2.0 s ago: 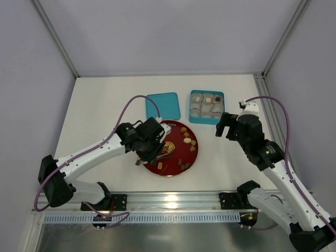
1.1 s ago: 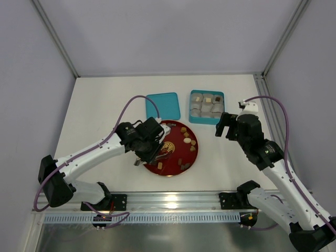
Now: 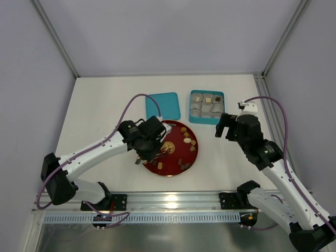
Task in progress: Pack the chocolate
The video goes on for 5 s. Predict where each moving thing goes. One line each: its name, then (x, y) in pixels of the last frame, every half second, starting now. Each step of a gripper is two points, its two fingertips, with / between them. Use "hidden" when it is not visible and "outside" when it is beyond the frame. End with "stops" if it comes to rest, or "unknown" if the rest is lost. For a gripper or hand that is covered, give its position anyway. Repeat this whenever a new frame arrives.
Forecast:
metal tongs: (154, 156) (156, 151) (170, 133) (183, 116) (190, 107) (190, 108) (190, 108) (190, 108) (183, 112) (176, 116) (169, 126)
red chocolate: (169, 151) (171, 145) (182, 128) (193, 111) (198, 103) (198, 104) (198, 105) (197, 107) stops
robot's left gripper: (149, 158)/(153, 160) (152, 153)/(155, 155) (168, 133)/(171, 135) (186, 111)/(189, 112) (185, 109)/(188, 111) (185, 110)/(188, 112) (185, 110)/(189, 112) (185, 110)/(189, 112) (185, 110)/(189, 112) (179, 105)/(183, 107) (162, 132)/(167, 135)

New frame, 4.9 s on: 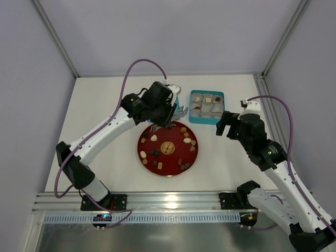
metal tongs: (171, 119) (162, 151) (167, 158) (168, 160) (168, 161) (168, 162) (167, 163) (178, 142) (193, 114) (199, 107) (200, 109)
brown rectangular chocolate: (180, 162) (180, 162) (180, 162) (180, 162) (180, 162) (180, 162) (179, 161) (189, 138) (204, 107) hidden hidden
robot's left gripper: (165, 122)/(170, 124) (158, 152)/(163, 155) (161, 160)/(166, 163) (162, 162)/(167, 165) (163, 162)/(167, 166) (163, 163)/(168, 167) (163, 165)/(166, 167) (166, 152)/(169, 154) (190, 113)/(193, 115) (197, 111)/(200, 113) (196, 112)/(199, 113)

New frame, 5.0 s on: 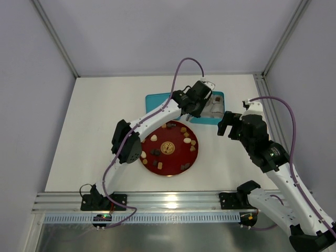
metal tongs: (200, 109) (198, 112) (198, 112) (199, 110) (185, 112) (156, 138) (144, 153) (141, 161) (141, 165) (142, 166) (149, 158)
dark chocolate: (155, 163) (155, 163) (155, 163) (155, 163) (155, 163) (155, 163) (155, 163) (155, 163) (155, 163) (154, 162) (161, 152)
robot's left gripper: (196, 112)/(199, 113) (195, 115)/(197, 116) (194, 114)/(198, 117) (194, 113)/(199, 115) (183, 115)/(188, 117) (151, 140)/(157, 143) (134, 158)/(140, 161) (135, 164)/(141, 167) (136, 167)/(141, 170) stops

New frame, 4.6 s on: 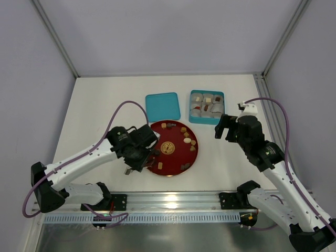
metal tongs: (142, 166) (151, 155) (161, 143) (175, 130) (212, 109) (213, 111) (210, 113) (208, 113) (208, 113) (208, 113) (207, 108)
dark chocolate: (153, 161) (164, 149) (175, 136) (189, 122) (223, 100) (223, 103) (220, 105) (218, 106) stops
robot's left gripper: (138, 168)/(141, 170) (138, 164)/(142, 166) (141, 158)/(145, 160) (175, 128)/(179, 130) (209, 111)/(212, 113) (209, 114)/(212, 116) (204, 117)/(207, 119) (205, 117)/(207, 118) (204, 116)/(208, 118) (204, 116)/(208, 119) (205, 112)/(209, 114)
robot's right gripper: (217, 127)/(236, 129) (217, 127)/(236, 129) (217, 127)/(236, 129) (217, 126)/(236, 128) (226, 123)/(246, 126) (230, 124)/(251, 127) stops

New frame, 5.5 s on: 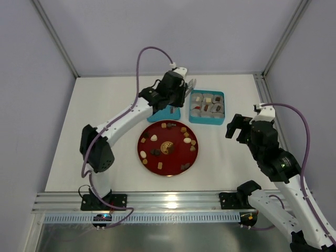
metal tongs: (183, 95) (117, 106) (116, 116) stops
robot's left gripper: (179, 99)/(184, 101) (119, 113)/(124, 112) (113, 125)/(120, 123) (108, 125)/(122, 120) (115, 96)/(128, 92) (137, 104)/(144, 103) (141, 106)/(147, 105) (145, 107)/(146, 106) (147, 106)/(147, 106) (145, 105)/(145, 105) (144, 102)/(144, 102)
robot's right gripper: (228, 124)/(249, 128) (221, 125)/(241, 127) (219, 128)/(238, 129) (218, 129)/(237, 130) (214, 120)/(233, 122) (203, 109)/(221, 111) (189, 103)/(206, 104) (177, 98)/(192, 98) (169, 96)/(184, 95) (170, 101)/(183, 100) (169, 104)/(181, 104)

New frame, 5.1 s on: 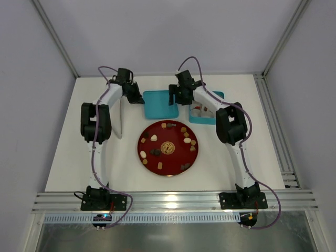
teal box lid: (161, 104) (160, 103) (160, 100) (161, 97) (162, 94) (165, 90) (173, 89) (182, 85) (185, 87) stops
robot's left gripper: (144, 102)/(144, 102) (144, 101)/(144, 101) (143, 98)/(143, 98) (144, 96)/(144, 96) (146, 96)/(146, 96) (143, 92)/(148, 90) (147, 85)/(160, 90) (170, 104)/(181, 117) (178, 94)/(188, 103) (183, 92)/(187, 96) (187, 92)/(188, 92)
robot's right gripper: (169, 104)/(181, 104) (169, 104)/(180, 104) (166, 105)/(177, 106) (170, 98)/(174, 101) (168, 94)/(170, 96) (170, 92)/(170, 92) (178, 91)/(179, 91) (188, 86)/(189, 86) (192, 88)/(193, 89) stops

